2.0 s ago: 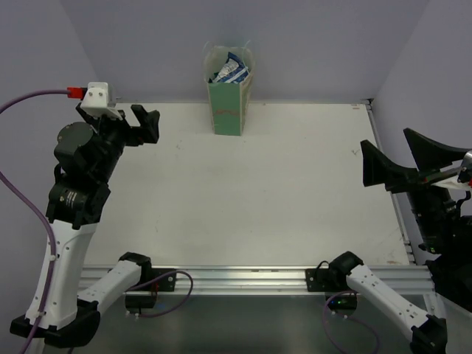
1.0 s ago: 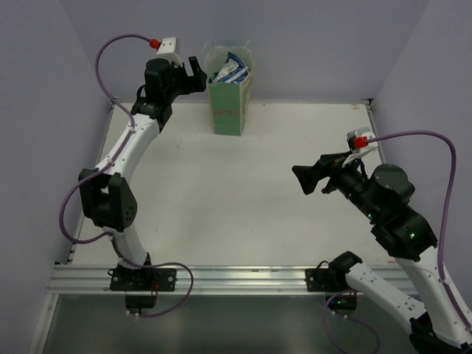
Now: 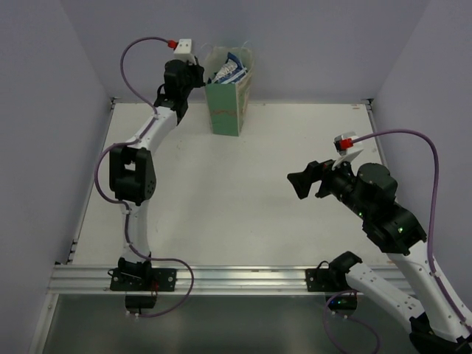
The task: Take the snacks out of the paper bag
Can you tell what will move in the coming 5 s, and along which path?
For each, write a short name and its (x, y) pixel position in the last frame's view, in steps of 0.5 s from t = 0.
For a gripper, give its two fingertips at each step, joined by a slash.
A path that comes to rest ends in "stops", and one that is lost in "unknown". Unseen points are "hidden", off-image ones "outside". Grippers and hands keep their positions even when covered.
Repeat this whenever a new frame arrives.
green paper bag: (228, 91) (220, 116) (199, 160) (191, 164) (191, 163) (193, 164) (193, 169) (196, 177) (196, 176) (180, 163) (185, 162)
blue and white snack bag: (230, 72) (224, 98) (203, 152) (194, 153) (195, 155) (196, 161) (197, 173) (195, 185) (195, 182) (217, 132) (250, 158)
dark blue snack bag: (215, 79) (204, 105) (185, 149) (176, 154) (178, 152) (181, 148) hidden hidden (173, 169) (167, 157) (171, 156)
robot's left gripper: (202, 69)/(202, 69) (197, 99)/(197, 99) (174, 139)/(174, 139) (160, 145)/(169, 145) (161, 152)/(161, 152) (168, 130)/(168, 130) (177, 143)/(177, 143) (178, 150)/(178, 150) (174, 147)/(174, 147) (162, 128)/(162, 128) (166, 131)/(166, 131)
robot's right gripper: (288, 174)/(313, 165) (287, 173)/(312, 164) (278, 171)/(302, 160) (273, 172)/(296, 161) (274, 171)/(296, 158) (252, 156)/(274, 138) (202, 177)/(213, 149) (196, 188)/(203, 161) (201, 174)/(201, 173) (232, 127)/(232, 127) (264, 151)/(265, 151)

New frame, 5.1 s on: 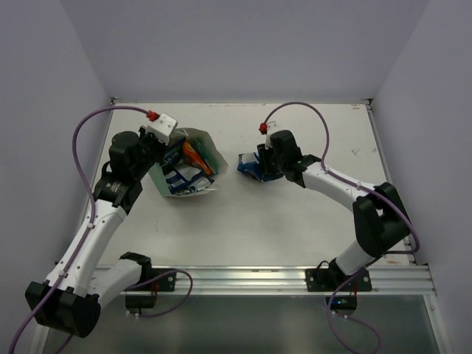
orange snack packet: (195, 158) (199, 160) (198, 161) (198, 160) (197, 159) (200, 157) (205, 147) (226, 131) (276, 128) (312, 156) (315, 160)
blue and white snack bag: (184, 178) (189, 182) (190, 184) (192, 183) (193, 183) (193, 183) (193, 183) (191, 181) stops
dark blue snack bag: (172, 156) (175, 160) (175, 163) (178, 163) (178, 163) (178, 164) (177, 164) (174, 163) stops
blue and white snack bag: (196, 186) (203, 188) (205, 188) (206, 188) (206, 188) (206, 188) (207, 187) (205, 184) stops
robot's left gripper: (167, 136)/(167, 136) (172, 143)/(172, 143) (172, 144)/(172, 144) (175, 145)/(175, 145) (175, 145)/(175, 145) (175, 145)/(175, 145) (174, 144)/(174, 144) (166, 141)/(166, 141) (166, 140)/(166, 140) (170, 140)/(170, 140) (170, 140)/(170, 140)
robot's right gripper: (260, 164)/(268, 162) (216, 139)/(234, 123) (192, 175)/(201, 162) (197, 163)/(205, 153) (196, 170)/(202, 160) (202, 162)/(202, 162) (200, 151)/(200, 151) (254, 100)/(255, 100) (285, 108)/(286, 108) (308, 137)/(330, 141) (229, 134)/(253, 121)

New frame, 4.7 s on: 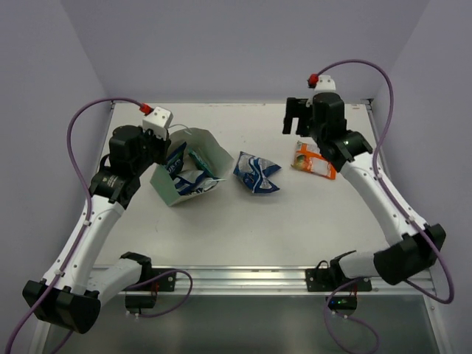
green paper bag: (190, 166) (190, 166) (186, 173) (185, 173) (182, 166) (183, 158) (186, 149) (192, 151) (193, 156) (194, 163) (200, 169)
teal snack packet: (200, 163) (200, 163) hidden hidden (203, 137) (254, 138) (248, 202) (242, 231) stops
blue and white snack bag: (190, 181) (190, 181) (191, 184) (192, 184) (187, 174) (185, 170) (184, 163) (188, 164) (191, 169) (193, 179) (195, 186)
dark blue snack bag: (175, 161) (175, 161) (174, 163) (173, 163) (167, 158) (168, 156) (169, 146) (176, 147) (181, 151) (184, 156) (186, 165)
blue and white snack bag: (204, 185) (204, 185) (205, 186) (206, 185) (201, 176) (198, 170) (196, 165) (200, 169) (203, 174) (204, 185) (206, 191)
robot's left gripper: (170, 140)/(170, 140) (170, 141)/(170, 141) (169, 145)/(170, 145) (170, 146)/(170, 146) (163, 144)/(163, 144) (159, 137)/(159, 137) (159, 123)/(159, 123) (173, 132)/(173, 132) (180, 137)/(180, 137) (183, 139)/(183, 139) (187, 144)/(187, 144)
robot's right gripper: (286, 120)/(313, 120) (193, 164)/(212, 148) (190, 171)/(206, 159) (197, 161)/(198, 160) (200, 139)/(200, 139) (270, 107)/(271, 107) (247, 199)/(247, 199) (245, 212)/(258, 204) (214, 145)/(225, 127) (202, 200)/(206, 184) (199, 186)/(203, 170)

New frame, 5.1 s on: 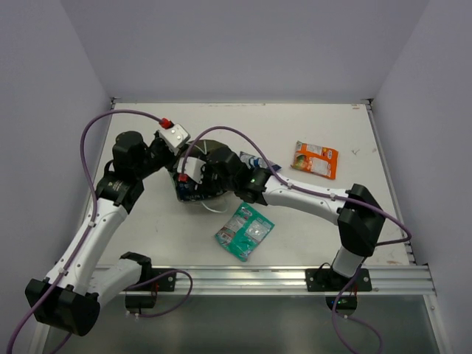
green paper bag: (201, 171) (201, 172) (201, 172) (202, 175) (198, 171) (186, 159) (188, 153) (190, 154) (190, 156) (190, 158) (198, 167)
blue and white snack bag: (196, 187) (196, 187) (197, 187) (199, 189) (198, 185) (218, 156) (282, 132) (276, 123) (276, 135) (277, 145) (277, 145)
dark blue snack bag: (187, 168) (187, 169) (187, 169) (188, 170) (184, 166) (181, 158) (178, 155) (180, 156) (182, 159) (185, 162) (192, 175)
blue and white snack bag: (206, 192) (206, 192) (206, 192) (207, 195) (207, 190) (201, 168) (202, 162) (202, 165) (202, 169) (202, 174) (202, 186)
robot's left gripper: (187, 145)/(188, 145) (187, 147)/(187, 147) (187, 147)/(187, 147) (187, 147)/(187, 147) (185, 146)/(185, 146) (170, 141)/(170, 141) (166, 135)/(166, 135) (168, 135)/(168, 135) (172, 137)/(172, 137) (179, 140)/(179, 140) (184, 145)/(185, 146)
robot's right gripper: (198, 185)/(201, 169) (202, 189)/(205, 171) (209, 182)/(212, 164) (212, 189)/(214, 171) (210, 173)/(210, 173) (233, 139)/(233, 139) (301, 114)/(301, 114) (289, 113)/(292, 111) (282, 125)/(303, 117) (211, 159)/(219, 136) (196, 176)/(201, 154)

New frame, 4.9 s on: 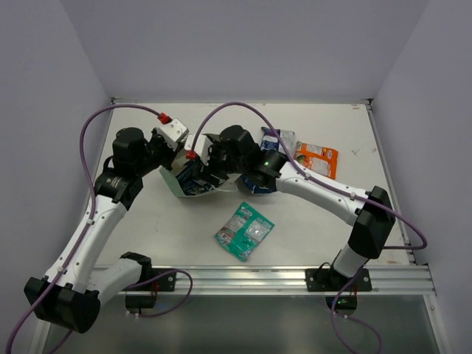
green paper bag: (198, 167) (197, 168) (196, 170) (196, 169) (199, 170) (191, 164) (185, 153) (182, 149) (187, 150) (190, 154) (198, 161)
dark blue snack bag: (192, 175) (192, 177) (192, 180) (191, 180) (193, 179) (211, 155) (277, 150) (304, 179) (295, 191) (291, 192) (291, 192)
blue and white snack bag: (202, 186) (203, 186) (203, 188) (202, 188) (204, 191) (198, 183) (192, 171) (188, 165) (192, 164) (194, 168) (198, 172)
robot's left gripper: (183, 144)/(183, 144) (184, 147)/(184, 147) (182, 146)/(182, 146) (183, 148)/(183, 148) (185, 149)/(185, 149) (176, 141)/(176, 141) (164, 129)/(164, 129) (160, 124)/(160, 124) (169, 133)/(169, 133) (180, 138)/(180, 138) (190, 150)/(190, 150)
robot's right gripper: (198, 175)/(203, 155) (196, 176)/(201, 151) (195, 174)/(199, 149) (191, 178)/(193, 160) (196, 171)/(196, 171) (220, 143)/(220, 143) (300, 132)/(300, 132) (310, 182)/(319, 181) (259, 160)/(282, 151) (199, 159)/(219, 156) (197, 176)/(215, 179)

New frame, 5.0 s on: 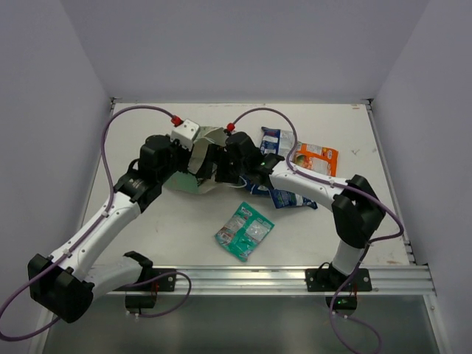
green paper bag: (198, 161) (198, 161) (197, 160) (198, 160) (199, 161) (199, 159) (195, 155) (189, 152) stops
blue and white snack bag: (198, 173) (198, 171) (200, 172) (204, 172) (209, 171) (212, 161) (241, 126) (288, 102) (304, 116) (318, 131) (321, 138)
robot's left gripper: (190, 149)/(190, 149) (185, 150)/(185, 150) (186, 148)/(186, 148) (190, 145)/(191, 146) (197, 149)/(197, 149) (198, 149)/(198, 149) (183, 138)/(183, 138) (168, 137)/(169, 137) stops
robot's right gripper: (197, 175)/(215, 179) (212, 166)/(231, 169) (202, 153)/(219, 160) (201, 163)/(217, 174) (203, 166)/(220, 177) (210, 168)/(210, 168) (223, 116)/(223, 116) (316, 82)/(316, 82) (308, 99)/(308, 99) (327, 123)/(341, 138) (344, 114)/(365, 129)

